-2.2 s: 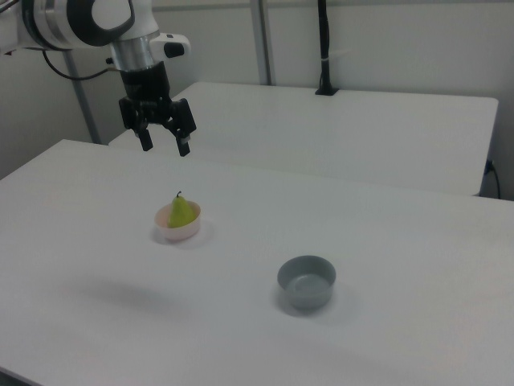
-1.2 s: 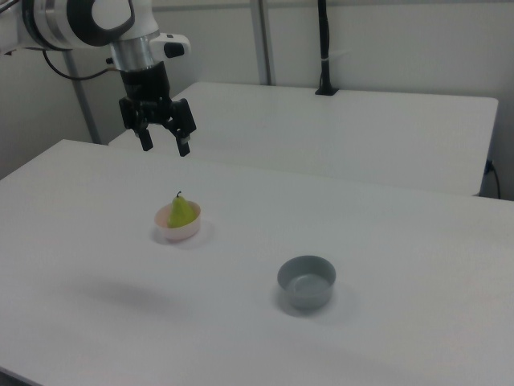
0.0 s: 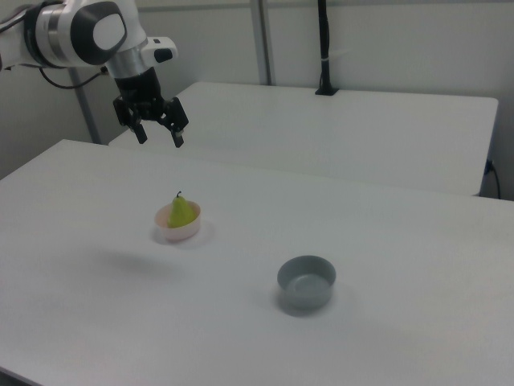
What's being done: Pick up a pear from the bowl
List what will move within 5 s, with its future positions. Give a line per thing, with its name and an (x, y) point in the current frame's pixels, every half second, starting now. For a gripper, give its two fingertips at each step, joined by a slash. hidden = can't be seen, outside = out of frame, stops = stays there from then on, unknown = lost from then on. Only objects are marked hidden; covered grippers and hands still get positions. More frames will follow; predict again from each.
green pear: (181, 213) (181, 213) (181, 213) (181, 213) (181, 213) (181, 213) (180, 210) (177, 203) (174, 197) (176, 181) (207, 180)
gripper: (179, 145)/(146, 142) (175, 144)/(142, 142) (183, 177)/(151, 175) (187, 203)/(156, 200) (192, 213)/(163, 211) (194, 217)/(168, 216) (194, 216)/(171, 216) (190, 215)/(167, 215) (186, 202)/(163, 202) (180, 175)/(156, 175) (220, 183)/(196, 182)

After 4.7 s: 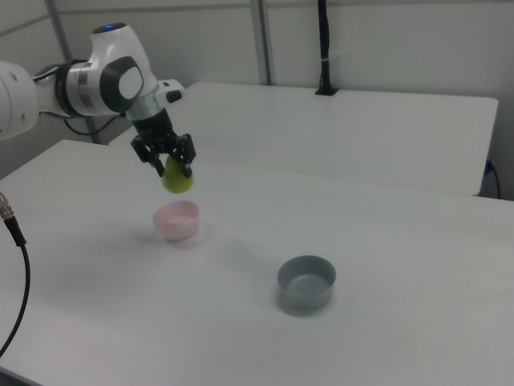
green pear: (177, 175) (224, 183) (255, 197) (263, 210) (267, 216) (270, 220) stops
gripper: (187, 175)/(163, 175) (242, 185)/(217, 184) (266, 195)/(242, 194) (274, 218)/(250, 216) (280, 222)/(256, 220) (283, 218)/(252, 216) (269, 196)/(237, 195) (218, 168)/(184, 168) (183, 149)/(149, 148) (178, 153)/(146, 149) (176, 157)/(143, 153)

